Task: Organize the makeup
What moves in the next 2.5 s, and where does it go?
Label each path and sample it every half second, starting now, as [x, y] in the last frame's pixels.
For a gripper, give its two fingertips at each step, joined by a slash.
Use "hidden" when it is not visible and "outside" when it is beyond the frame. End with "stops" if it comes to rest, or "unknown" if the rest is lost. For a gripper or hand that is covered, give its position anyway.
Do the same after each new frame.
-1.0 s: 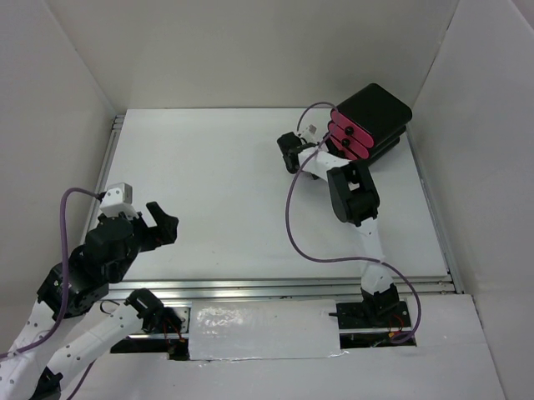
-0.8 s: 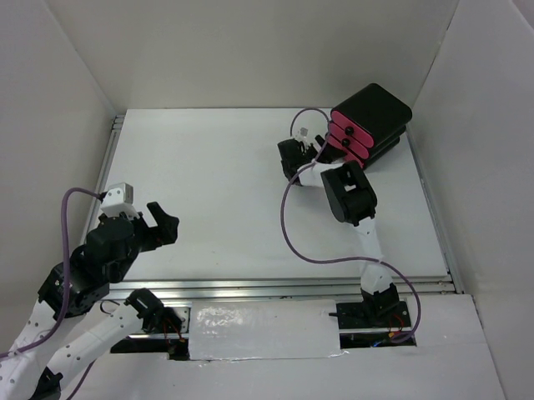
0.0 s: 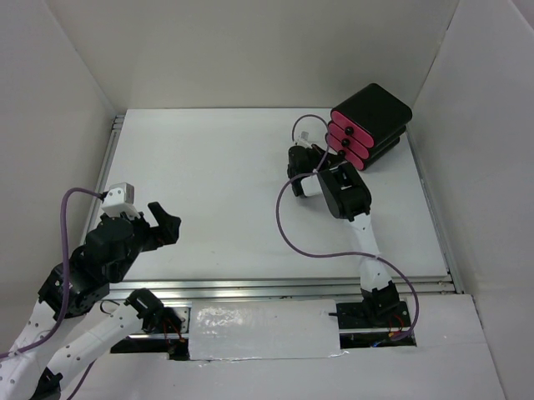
robot's left gripper: [149, 223]/[179, 218] [149, 223]/[178, 218] [149, 223]/[178, 218] [149, 223]/[178, 218] [148, 222]/[179, 215] [120, 221]/[153, 208]
robot's right gripper: [344, 157]/[344, 157] [346, 159]/[346, 159] [351, 161]/[351, 161] [342, 160]/[342, 160] [273, 183]/[302, 176] [365, 201]/[391, 204]

